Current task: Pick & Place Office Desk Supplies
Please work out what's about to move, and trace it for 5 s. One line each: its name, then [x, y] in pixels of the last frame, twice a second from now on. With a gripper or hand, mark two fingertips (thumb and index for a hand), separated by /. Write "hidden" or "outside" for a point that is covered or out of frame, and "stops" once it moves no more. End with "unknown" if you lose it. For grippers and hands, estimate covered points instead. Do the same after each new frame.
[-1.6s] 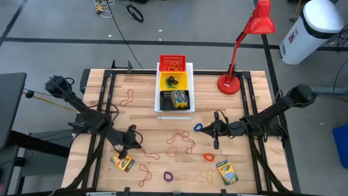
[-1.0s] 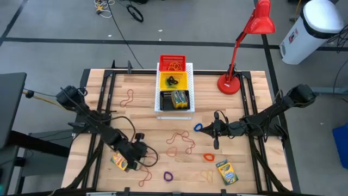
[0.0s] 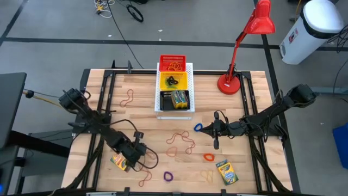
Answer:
red rubber band: [149, 154] [146, 151] [143, 149] [141, 142] [142, 129] [143, 116] [149, 100] [158, 81] [168, 62] [175, 62] [174, 66]
robot's left gripper: [144, 151]/[144, 151] [144, 144]/[144, 144] [143, 141]/[143, 141] [144, 138]/[144, 138] [142, 134]/[142, 134] [140, 117]/[140, 117] [144, 101]/[144, 101] [148, 73]/[148, 73] [165, 55]/[165, 55] [173, 55]/[173, 55] [168, 55]/[170, 59]

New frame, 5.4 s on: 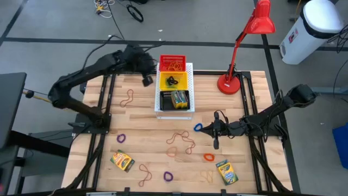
blue hair tie: [198, 127] [198, 127] [198, 127] [198, 127] [198, 127] [197, 127] [195, 126] [195, 127] [194, 126] [195, 128] [196, 98]
robot's left gripper: [155, 68]/[156, 70] [145, 89]/[145, 89] [143, 94]/[143, 94] stops
robot's right gripper: [199, 130]/[199, 130] [199, 130]/[199, 130] [199, 130]/[199, 130] [199, 130]/[199, 130] [198, 127]/[198, 127] [203, 126]/[205, 123] [201, 125]/[205, 121] [198, 124]/[202, 121] [196, 125]/[199, 123] [197, 126]/[198, 125] [206, 106]/[207, 105]

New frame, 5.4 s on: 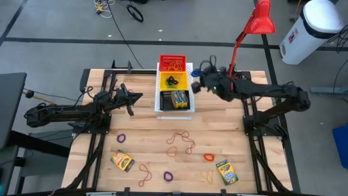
blue hair tie: [196, 73] [173, 75] [171, 78] stops
robot's left gripper: [143, 94]/[143, 94] [143, 94]/[143, 94] [143, 94]/[143, 94] [143, 94]/[143, 94] [143, 94]/[143, 94] [143, 94]/[143, 94] [143, 94]/[143, 94] [143, 94]/[143, 94] [142, 92]/[142, 93] [143, 94]/[143, 95] [146, 110]/[146, 111]
robot's right gripper: [199, 73]/[200, 72] [176, 73]/[177, 72] [174, 75]/[176, 73] [177, 73]/[180, 70] [196, 95]/[196, 95] [202, 114]/[202, 114] [203, 118]/[203, 118] [203, 118]/[203, 118] [201, 124]/[201, 124] [195, 131]/[195, 131] [197, 134]/[197, 134]

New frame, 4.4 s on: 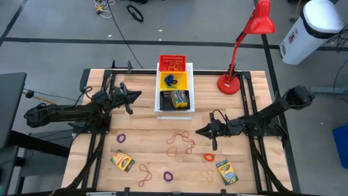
red rubber band: [145, 175] [145, 175] [145, 175] [145, 175] [145, 176] [144, 176] [144, 174] [147, 161] [152, 140] [154, 117] [157, 87]
robot's left gripper: [142, 91]/[142, 92] [146, 107]/[146, 108] [146, 121]/[146, 122] [148, 139]/[147, 142] [149, 164]/[147, 168] [146, 166]/[144, 172] [146, 167]/[145, 168] [146, 154]/[146, 154] [148, 138]/[148, 139] [149, 113]/[149, 114] [150, 81]/[150, 81]
robot's right gripper: [196, 132]/[196, 132] [197, 132]/[197, 132] [200, 137]/[200, 137] stops

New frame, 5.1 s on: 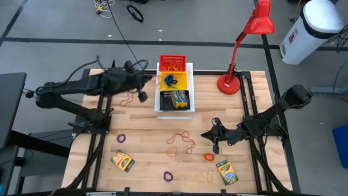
red rubber band: [157, 81] [164, 59] [173, 63] [172, 65] stops
robot's left gripper: [152, 76]/[152, 76] [160, 57]/[161, 57] [168, 60]/[168, 60] [168, 60]/[170, 65] [162, 65]/[163, 67] [155, 78]/[155, 78] [147, 89]/[147, 90] [145, 96]/[145, 96] stops
robot's right gripper: [201, 136]/[201, 135] [201, 136]/[201, 135] [201, 136]/[201, 135] [201, 136]/[201, 135] [201, 136]/[201, 135] [201, 136]/[201, 135] [200, 133]/[200, 132] [197, 130]/[197, 129] [197, 137]/[197, 136] [193, 160]/[194, 155] [190, 146]/[193, 140]

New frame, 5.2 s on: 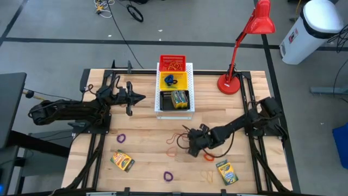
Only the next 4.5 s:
red rubber band: [189, 145] [185, 141] [180, 108] [176, 64] [171, 60] [170, 56] [170, 59] [171, 62] stops
hand on the right: outside outside outside outside [188, 195]/[190, 192] [189, 191]/[190, 184] [190, 188]/[191, 181] [190, 190]/[193, 184] [191, 191]/[195, 186] [192, 191]/[197, 186]
robot's right gripper: [190, 143]/[192, 137] [187, 142]/[187, 142] [170, 116]/[170, 116] [174, 58]/[174, 58] [170, 60]/[170, 59] [171, 54]/[171, 54] [173, 54]/[173, 54] [173, 59]/[174, 57] [174, 68]/[175, 65] [176, 64]/[177, 62]

